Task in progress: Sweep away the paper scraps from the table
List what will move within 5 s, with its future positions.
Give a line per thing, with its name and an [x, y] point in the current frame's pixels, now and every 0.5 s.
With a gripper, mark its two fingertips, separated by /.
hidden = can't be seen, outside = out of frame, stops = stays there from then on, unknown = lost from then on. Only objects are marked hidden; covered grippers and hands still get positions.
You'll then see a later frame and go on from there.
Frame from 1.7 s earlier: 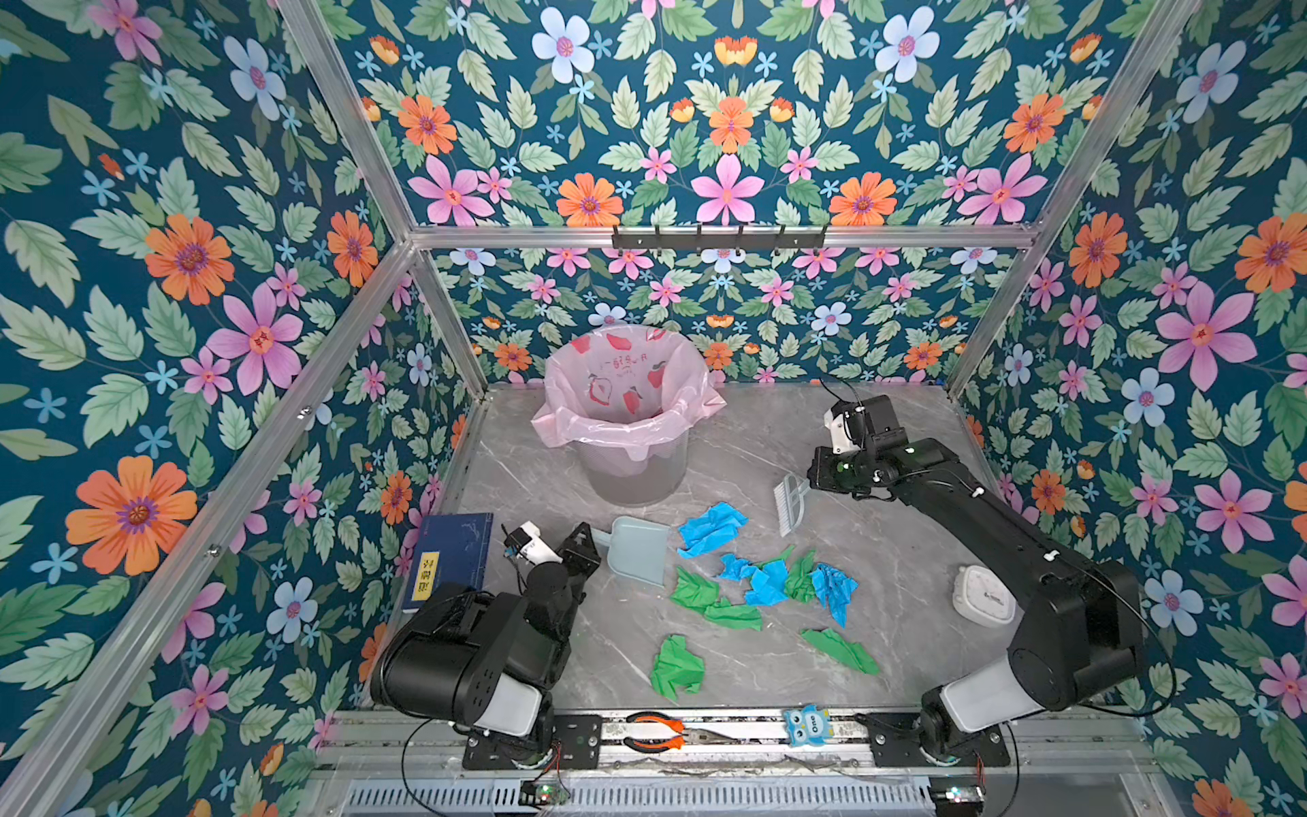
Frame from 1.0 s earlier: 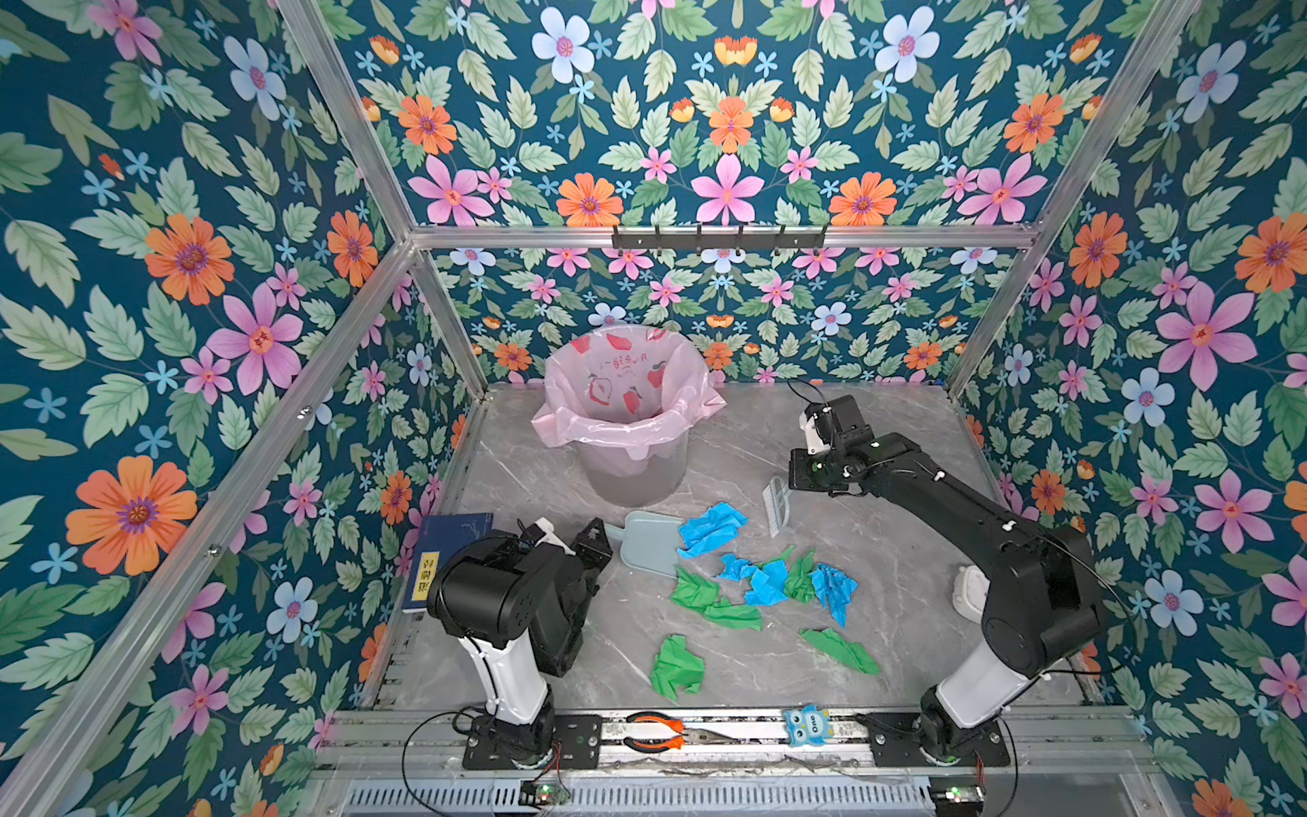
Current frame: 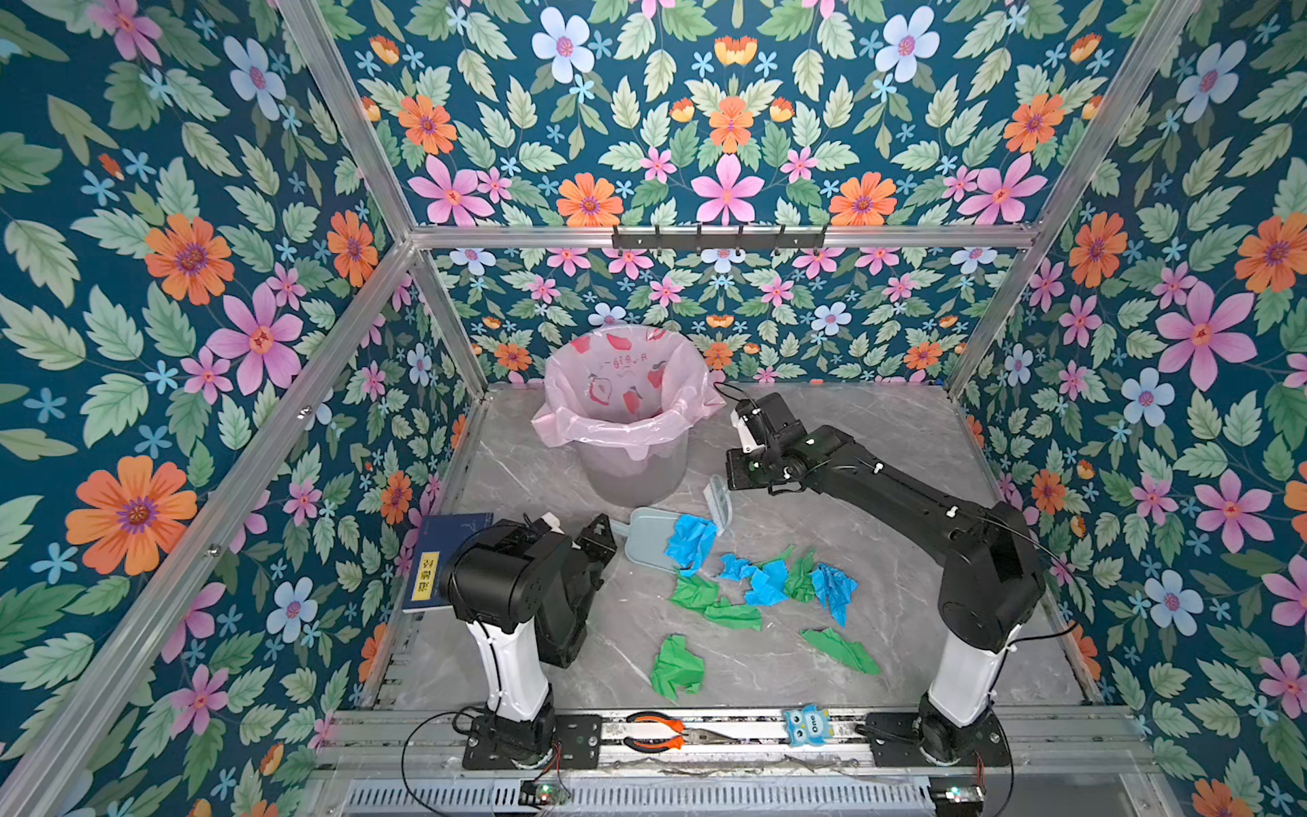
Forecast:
small hand brush: [723, 498] [733, 491] [738, 496] [721, 513] [703, 507] [694, 490] [692, 478] [711, 471] [755, 475] [762, 478] [768, 471]
robot's left gripper: [603, 520]/[604, 517] [606, 519]/[607, 517] [607, 519]/[608, 517] [608, 518]/[610, 516] [610, 519]/[612, 516] [614, 517]/[615, 515] [617, 515]/[619, 513] [621, 512]/[622, 510] [626, 507]/[627, 506] [618, 505]/[619, 503] [622, 491]/[623, 490]
robot's right gripper: [731, 474]/[732, 474] [734, 458]/[735, 458] [755, 473]/[755, 473] [731, 486]/[732, 486] [715, 481]/[715, 481] [708, 467]/[708, 467] [707, 456]/[707, 456] [724, 443]/[725, 443] [772, 454]/[773, 454] stops

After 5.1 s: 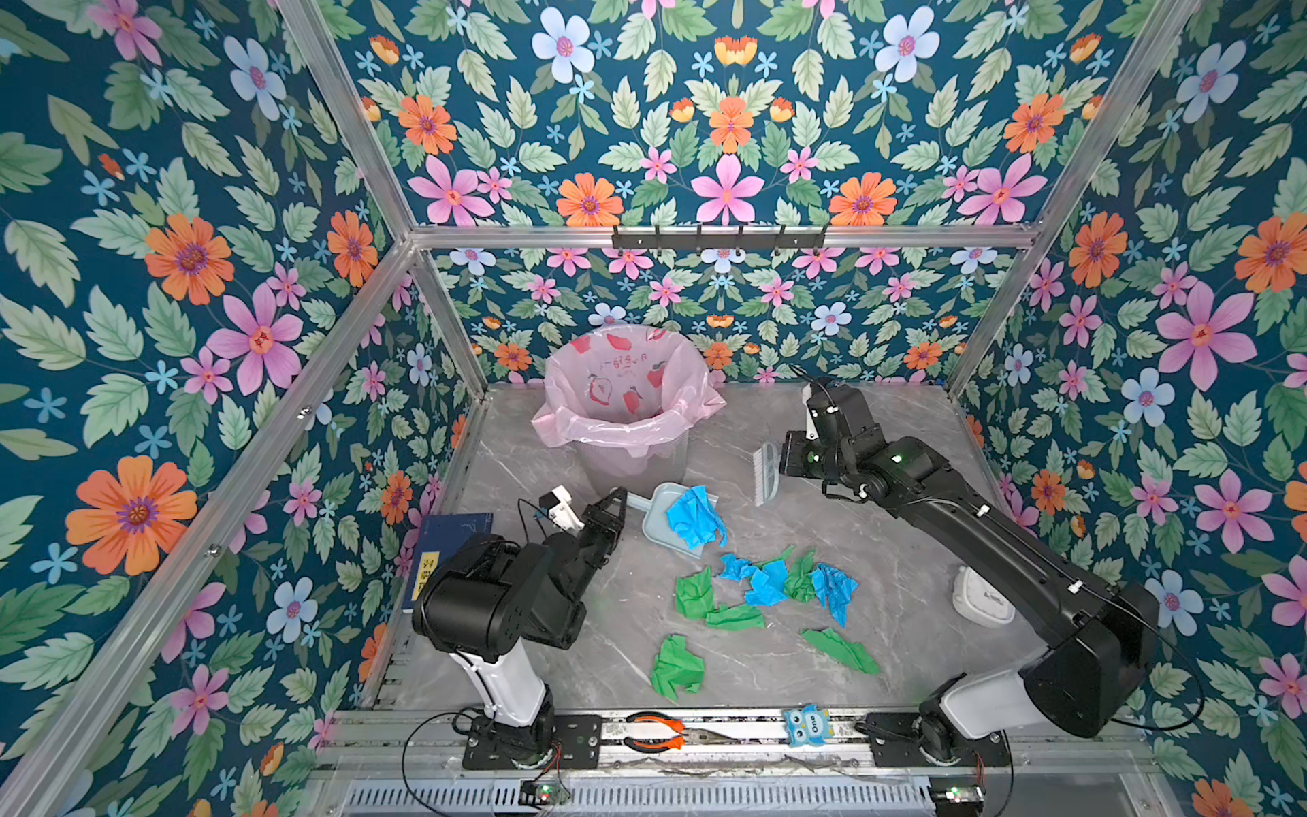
light blue dustpan: [668, 517] [675, 509] [678, 504] [671, 518] [660, 558] [668, 519] [676, 525] stops
small hand brush: [770, 470] [776, 470] [782, 475] [787, 484] [794, 484] [788, 486] [782, 494] [756, 496] [747, 498] [784, 526] [851, 572]
blue paper scrap: [694, 517] [721, 540] [741, 538] [744, 515] [741, 515] [741, 515] [741, 515] [715, 509] [703, 509] stops
robot's left gripper: [624, 493]/[624, 491] [625, 487]/[625, 485] [625, 466]/[625, 464] [618, 494]/[620, 492] [611, 532]/[613, 530] [619, 496]/[621, 494] [628, 501]/[630, 499] [636, 498]/[637, 497] stops
robot's right gripper: [787, 449]/[787, 449] [799, 442]/[800, 442] [798, 449]/[798, 450] [807, 465]/[807, 465] [804, 460]/[805, 460] [798, 462]/[799, 462] [792, 469]/[792, 469] [766, 472]/[766, 472] [748, 469]/[749, 469] [798, 473]/[798, 473] [895, 536]/[896, 536]

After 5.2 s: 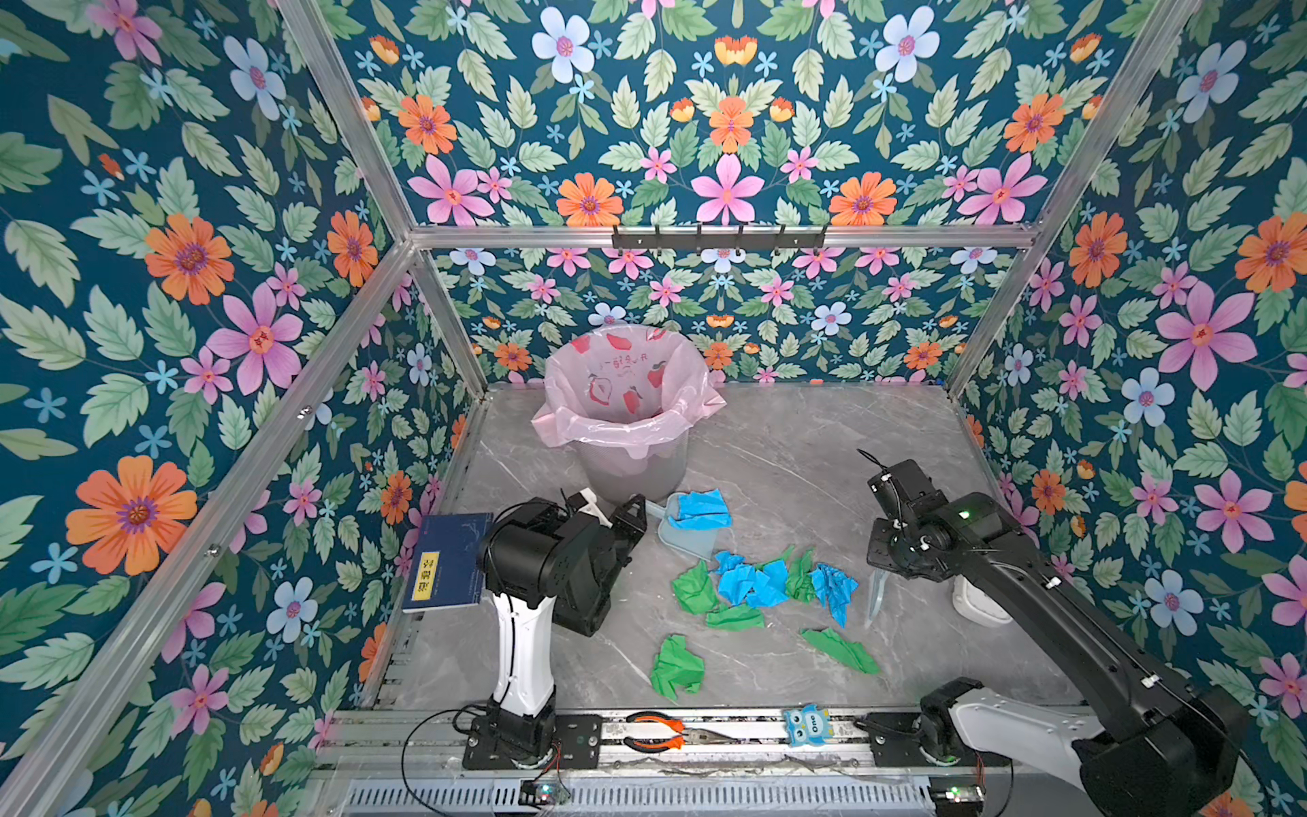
light blue dustpan: [684, 523] [686, 523] [688, 523] [692, 523] [694, 523] [694, 520] [698, 517] [702, 516] [705, 513] stops
small hand brush: [878, 590] [833, 556] [809, 507] [776, 496] [754, 493] [740, 496] [734, 482] [723, 470] [721, 459] [731, 446] [741, 434]
blue paper scrap: [833, 590] [803, 562] [774, 525] [752, 521] [734, 519] [723, 514] [721, 513] [721, 509] [723, 504] [728, 498] [733, 493]
blue paper scrap: [770, 578] [749, 578] [749, 574] [745, 577] [743, 575] [745, 574] stops
blue paper scrap: [731, 566] [713, 566] [711, 568] stops
blue paper scrap: [743, 588] [725, 588] stops
green paper scrap: [798, 576] [772, 558] [756, 543] [744, 545] [728, 540] [720, 544] [724, 549] [729, 552] stops
robot's left gripper: [640, 500]/[642, 498] [642, 501]/[644, 499] [645, 501]/[646, 500] [650, 499]/[651, 497] [654, 495]/[655, 494] [655, 492]/[656, 490] [659, 491]/[660, 489] [661, 490]/[662, 488] [663, 489]/[664, 487] [666, 485]/[667, 483] [668, 476]/[668, 474]
robot's right gripper: [889, 558]/[890, 558] [849, 530]/[850, 530] [822, 483]/[823, 483] [790, 475]/[791, 476] [768, 473]/[769, 473] [750, 472]/[750, 472] [753, 458]/[754, 458] [749, 456]/[750, 456] [734, 446]/[734, 446] [730, 430]/[731, 430] [761, 411]/[762, 411]

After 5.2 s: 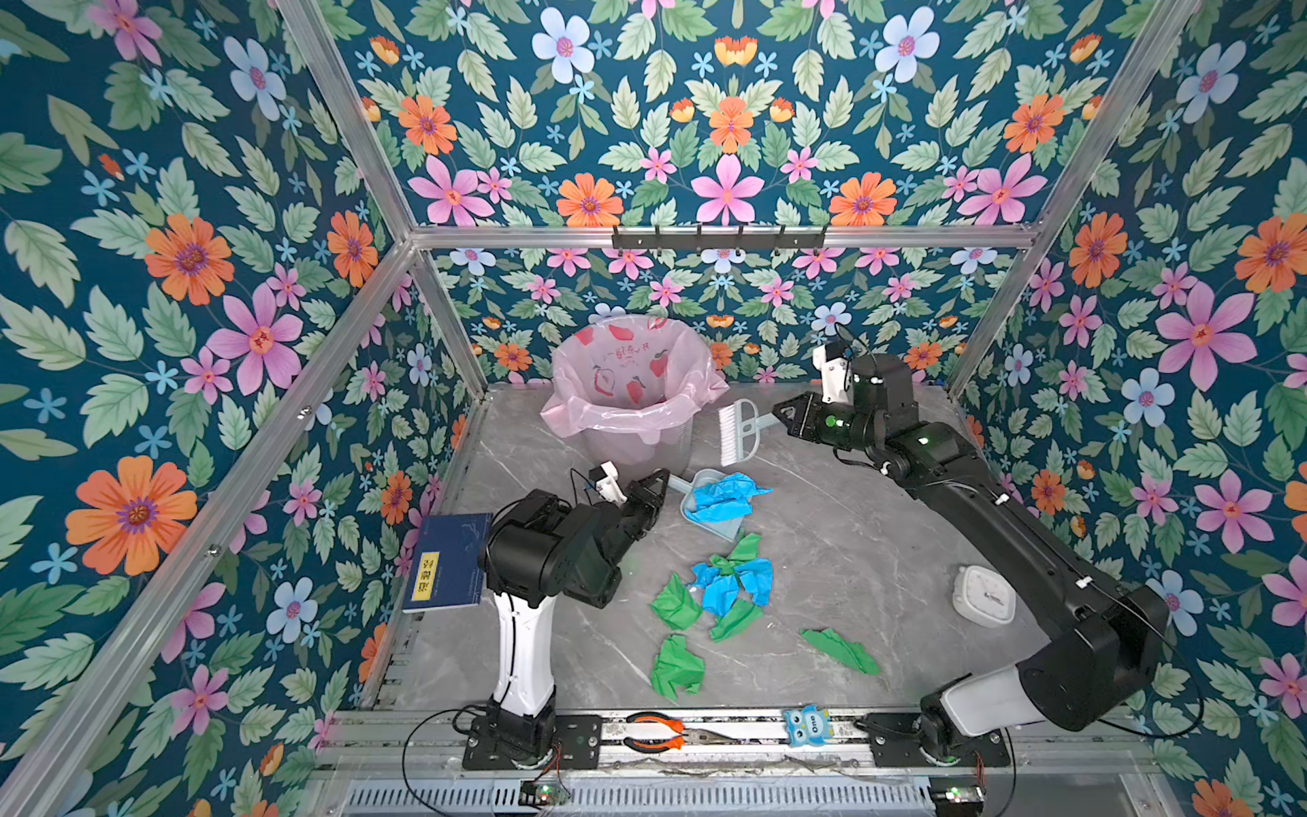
light blue dustpan: [709, 502] [703, 509] [696, 515] [686, 484] [664, 447] [641, 411] [619, 374] [616, 353] [623, 347] [591, 340] [616, 402]
small hand brush: [745, 429] [767, 429] [788, 429] [794, 433] [796, 433] [798, 433] [801, 433] [802, 433] [804, 433] [806, 434] [813, 450]
blue paper scrap: [715, 504] [710, 510] [705, 515] [694, 488] [672, 451] [649, 413] [627, 376] [628, 358] [639, 350] hidden hidden
blue paper scrap: [735, 490] [731, 494] [727, 498] [719, 474] [696, 435] [674, 396] [651, 357] [653, 352] [657, 344] hidden hidden
robot's left gripper: [667, 474]/[667, 472] [657, 483]/[657, 481] [646, 484]/[646, 482] [630, 456]/[630, 454] [629, 426]/[630, 423] [607, 396]/[607, 393] [560, 364]/[559, 361] [543, 323]/[544, 320] [585, 300]/[589, 298] [563, 274]/[567, 272] [582, 313]/[586, 312]
robot's right gripper: [776, 408]/[776, 409] [804, 407]/[804, 407] [819, 410]/[820, 410] [825, 415]/[825, 415] [832, 413]/[833, 414] [835, 414]/[835, 415] [833, 412]/[833, 413] [834, 413]/[834, 414] [835, 414]/[835, 414] [835, 416]/[836, 416] [842, 421]/[843, 421]

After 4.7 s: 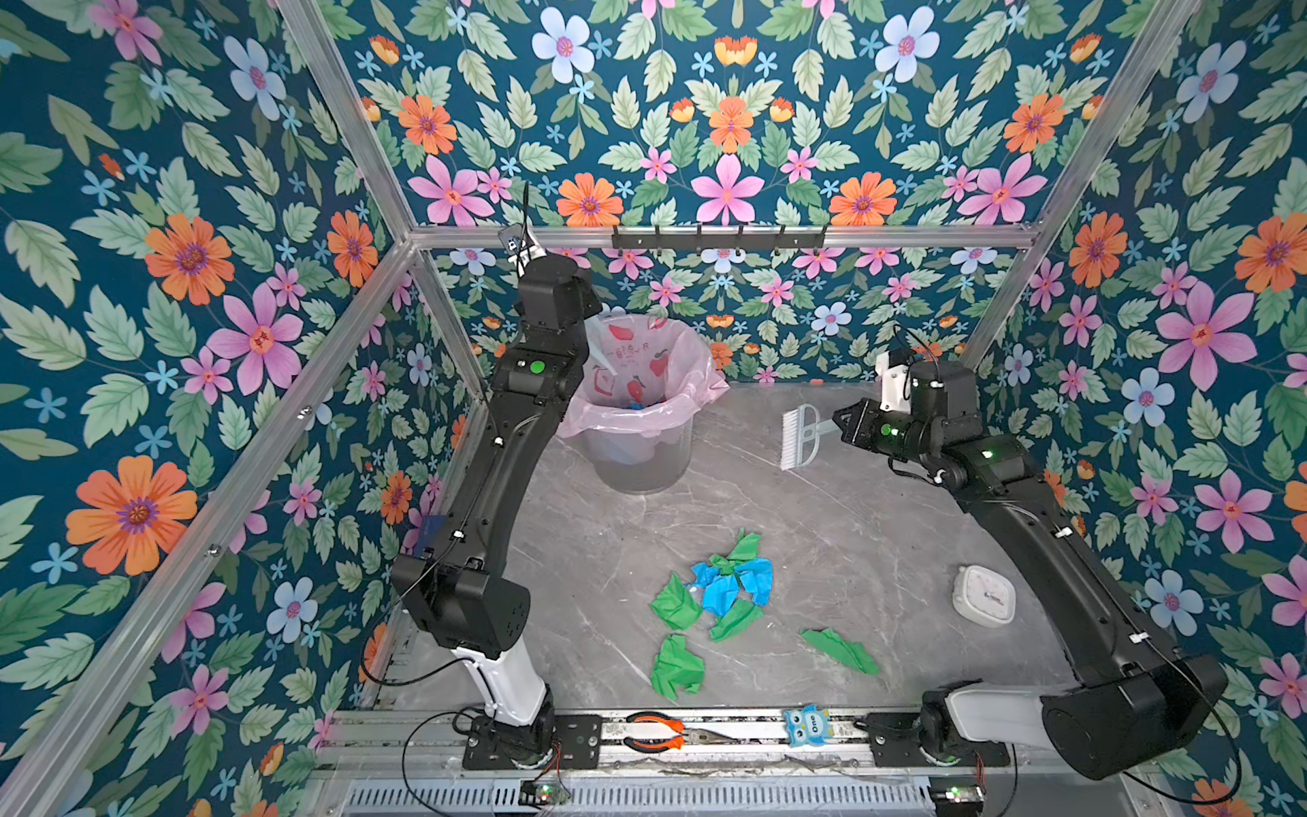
light blue dustpan: [578, 337] [635, 435] [662, 531] [651, 554] [631, 554] stops
small hand brush: [807, 435] [816, 458] [809, 513] [796, 535] [749, 587] [686, 645] [688, 648] [721, 593] [784, 577] [907, 639] [856, 638]
blue paper scrap: [754, 580] [754, 580] [754, 580] [754, 580] [754, 580] hidden hidden hidden [803, 548] stops
blue paper scrap: [705, 574] [705, 574] [705, 574] [705, 574] [705, 574] [703, 573] [702, 567] [716, 532] [725, 509] stops
blue paper scrap: [719, 592] [719, 592] [719, 592] [719, 592] [719, 592] [719, 592] hidden hidden hidden [764, 533] [764, 533]
green paper scrap: [676, 600] [676, 600] [676, 602] [676, 605] [675, 600] [673, 598] [673, 594] [677, 562] [680, 541] stops
green paper scrap: [733, 617] [733, 617] [733, 617] [733, 617] [733, 617] [734, 617] [739, 616] [766, 592] [784, 576] stops
green paper scrap: [737, 551] [737, 551] [737, 551] [737, 551] [736, 552] [733, 554] hidden hidden [760, 507] stops
green paper scrap: [676, 666] [676, 666] [676, 666] [676, 666] [676, 666] [678, 666] [686, 658] [716, 598] [737, 557] stops
green paper scrap: [839, 650] [839, 650] [839, 650] [839, 650] [839, 650] [839, 650] [839, 650] [839, 650] [839, 650] [839, 650] [807, 630]
robot's left gripper: [558, 273]/[563, 271] [601, 379]/[605, 377] [634, 483]/[637, 482] [623, 512]/[627, 510] [591, 504]/[594, 502] stops
robot's right gripper: [836, 415]/[837, 416] [844, 436]/[845, 436] [835, 490]/[835, 490] [822, 509]/[823, 509] [772, 550]/[772, 550] [684, 616]/[685, 615] [701, 607]/[701, 607] [734, 543]/[734, 543] [788, 542]/[789, 541] [909, 598]/[910, 598] [866, 601]/[867, 602]

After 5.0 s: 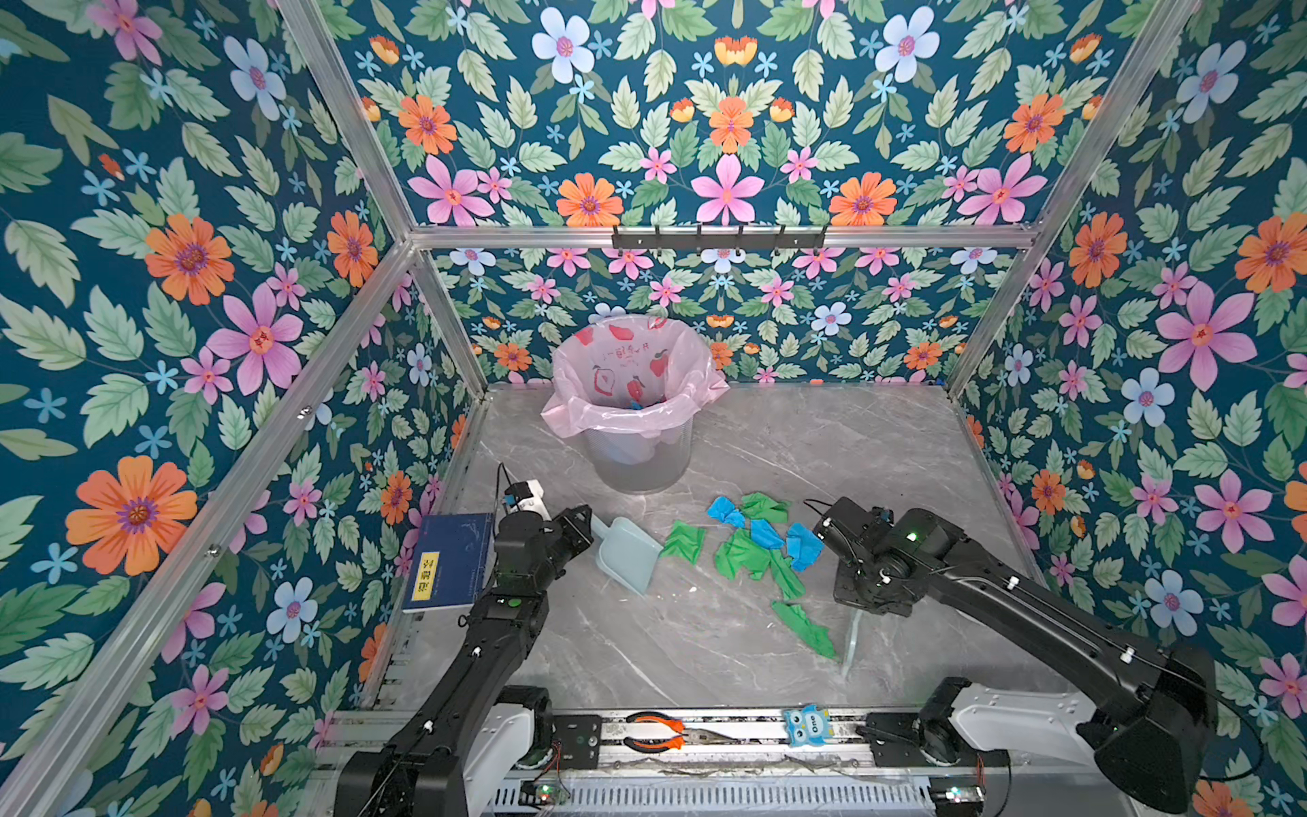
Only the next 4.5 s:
light blue dustpan: [627, 551] [621, 558] [627, 560] [635, 548] [643, 536] [652, 529] [658, 529] [663, 530] [666, 535] [668, 542]
small hand brush: [852, 637] [833, 582] [794, 539] [782, 537] [769, 535] [757, 530] [743, 522] [727, 515] [739, 521] [770, 534]
blue paper scrap: [725, 511] [725, 511] [725, 511] [725, 511] [725, 511] [721, 510] [704, 503] [695, 498] stops
green paper scrap: [741, 556] [739, 554] [739, 551] [738, 551] [736, 551] [735, 551] [725, 548] [716, 549] stops
green paper scrap: [805, 629] [778, 603] stops
robot's left gripper: [587, 511]/[590, 509] [583, 517]/[586, 515] [580, 528]/[582, 526] [569, 519]/[571, 517] [592, 507]/[594, 505] [604, 504]/[606, 502] [611, 503]/[613, 502] [616, 503]/[618, 501] [619, 506]/[621, 504] [621, 514]/[623, 512]
robot's right gripper: [861, 598]/[861, 598] [841, 548]/[842, 549] [793, 495]/[794, 495] [773, 489]/[774, 488] [766, 502]/[767, 501] [758, 497]/[758, 497] [745, 492]/[746, 492] [735, 487]/[735, 487] [743, 468]/[743, 468] [781, 499]/[782, 499]

